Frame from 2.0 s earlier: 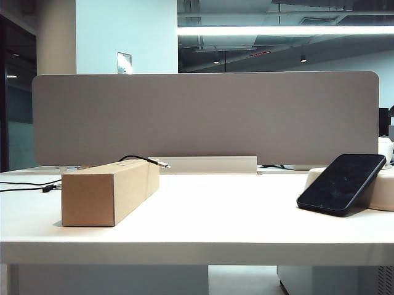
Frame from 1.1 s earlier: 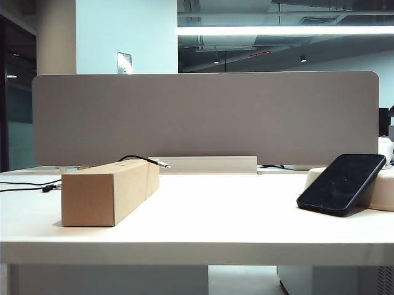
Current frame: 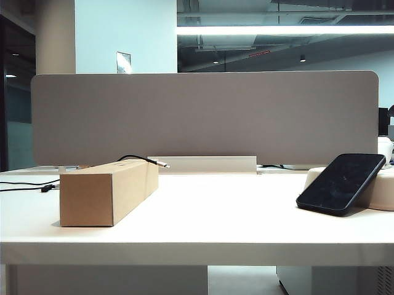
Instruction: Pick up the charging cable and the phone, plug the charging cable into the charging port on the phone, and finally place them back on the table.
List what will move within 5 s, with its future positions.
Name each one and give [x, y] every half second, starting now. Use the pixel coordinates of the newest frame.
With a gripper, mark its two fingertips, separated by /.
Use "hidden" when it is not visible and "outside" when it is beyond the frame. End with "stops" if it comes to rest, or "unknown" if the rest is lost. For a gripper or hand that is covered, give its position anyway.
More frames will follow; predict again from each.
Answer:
black smartphone: [342, 184] [342, 184] [342, 184] [342, 184] [342, 184] [342, 184] [342, 184] [335, 179] [333, 171] [332, 104] [348, 64]
robot's left gripper: outside outside outside [8, 33]/[8, 33] [9, 40]/[10, 40] [9, 42]/[10, 41] [9, 42]/[10, 41] [9, 33]/[10, 33] [15, 33]/[15, 32] [85, 55]/[86, 54] [124, 96]/[124, 96]
robot's right gripper: outside outside outside [376, 137]/outside [345, 172]/outside [334, 185]/[380, 216] [325, 183]/[363, 213] [332, 194]/[342, 202] [327, 187]/[329, 188] [327, 115]/[329, 116] [341, 73]/[343, 75]

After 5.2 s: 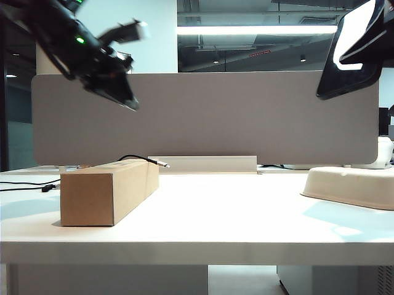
black smartphone: [353, 49] [358, 41] [358, 44] [359, 46] [359, 48] [360, 49] [360, 49] [360, 49] [360, 49] [360, 49] [358, 42]
black charging cable: [102, 170] [102, 170] [102, 170] [102, 170] [99, 170] [96, 170] [93, 170] [92, 170] [91, 170] [91, 168] [99, 158]
long cardboard box: [110, 191] [110, 191] [110, 191] [110, 191] [106, 191] [101, 191] [97, 191] stops
robot's left gripper: [136, 108]/[136, 108] [156, 124]/[156, 132] [159, 148]/[157, 157] [162, 154]/[159, 163] [160, 165]/[158, 175] [155, 168]/[152, 177] [151, 165]/[147, 174] [149, 164]/[145, 173] [145, 164]/[143, 169] [143, 164]/[142, 166] [159, 118]/[159, 119]
robot's right gripper: [345, 65]/[347, 67] [350, 59]/[352, 61] [350, 60]/[352, 62] [350, 62]/[352, 64] [350, 64]/[352, 66] [350, 64]/[352, 66] [350, 64]/[352, 66] [350, 64]/[352, 66] [351, 64]/[353, 66] [352, 65]/[354, 67] [350, 57]/[352, 59]

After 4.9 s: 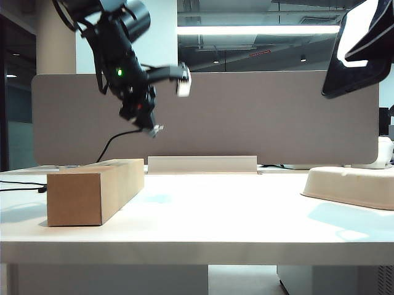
black smartphone: [360, 48] [354, 25] [337, 10] [300, 5] [289, 3] [290, 1] [293, 1] [295, 1] [295, 2] stops
black charging cable: [94, 164] [99, 143] [94, 142] [115, 164] [141, 172] [157, 184] [159, 190] [161, 192] [161, 196] stops
robot's left gripper: [153, 133]/[153, 135] [182, 82]/[183, 82] [156, 76]/[157, 76] [224, 76]/[227, 76] [238, 53]/[241, 52] [264, 22]/[268, 20] [261, 33]/[265, 31] [266, 29]/[270, 27] [266, 31]/[270, 29] [265, 45]/[269, 44] [265, 40]/[269, 39]
robot's right gripper: [352, 63]/[353, 65] [346, 33]/[348, 35] [333, 23]/[335, 25] [294, 19]/[296, 22] outside outside outside/[291, 1] outside/[291, 1] [290, 4]/[291, 8] [290, 13]/[291, 16] [290, 9]/[292, 12]

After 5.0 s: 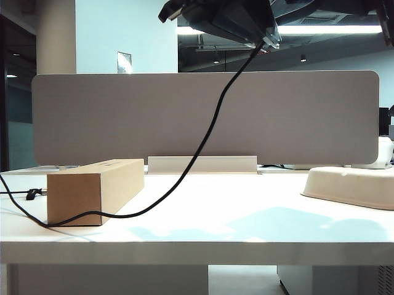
black smartphone: [297, 3] [298, 4] [299, 3] [298, 3] [300, 3] [301, 3] [300, 5] [304, 18] [335, 59] [354, 126] [350, 176]
black charging cable: [162, 198] [165, 196] [165, 196] [163, 197] [165, 199] [168, 193] [170, 190] [178, 212] [192, 224] [180, 251] [164, 249]
robot's left gripper: [265, 40]/[269, 38] [271, 41]/[275, 39] [269, 38]/[273, 37] [265, 36]/[268, 35] [268, 43]/[272, 43] [272, 38]/[276, 38] [275, 23]/[280, 23] [251, 49]/[279, 45] [176, 1]/[187, 1] [107, 10]/[111, 11] [97, 15]/[101, 16]
robot's right gripper: [290, 9]/[292, 12] [290, 11]/[292, 14] [290, 11]/[292, 14] [290, 7]/[292, 11] [291, 14]/[293, 18] [292, 12]/[293, 15] [291, 3]/[293, 6] [294, 28]/[296, 30] [339, 69]/[341, 71] [345, 134]/[348, 136] [348, 187]/[351, 189]

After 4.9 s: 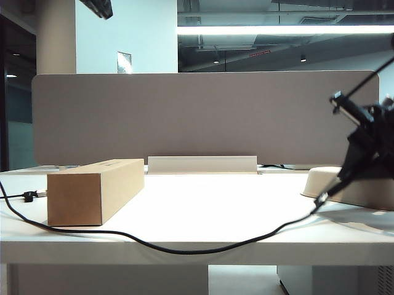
black smartphone: [348, 174] [352, 182] [355, 185] stops
robot's left gripper: [99, 13]/[103, 14] [95, 16]/[99, 17] [94, 14]/[97, 15] [91, 10]/[95, 11] [49, 6]/[52, 6] [7, 9]/[9, 9] outside outside outside outside outside
robot's right gripper: [346, 178]/[348, 180] [349, 183]/[363, 195] [360, 190]/[392, 214] outside outside outside outside outside outside outside outside

